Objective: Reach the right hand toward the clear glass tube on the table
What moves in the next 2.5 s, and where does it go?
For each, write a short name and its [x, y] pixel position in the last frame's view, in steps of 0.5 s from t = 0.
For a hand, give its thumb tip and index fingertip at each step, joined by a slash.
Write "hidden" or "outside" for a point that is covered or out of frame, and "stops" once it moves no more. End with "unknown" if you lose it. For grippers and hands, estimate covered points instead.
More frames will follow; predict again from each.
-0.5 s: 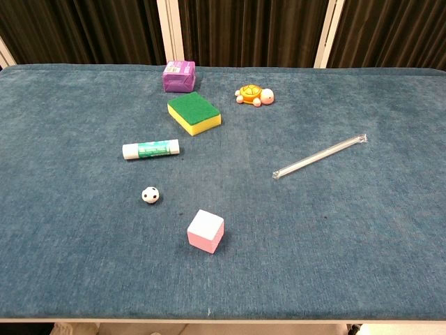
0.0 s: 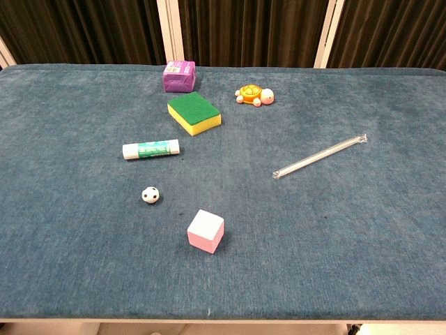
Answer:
clear glass tube: [320, 156] [320, 156] [320, 156] [320, 156] [320, 156] [314, 131]
five-fingered robot hand: outside outside [362, 143]/[338, 114] [337, 158]/[321, 137] [323, 164]/[318, 152] [316, 134]/[312, 128]

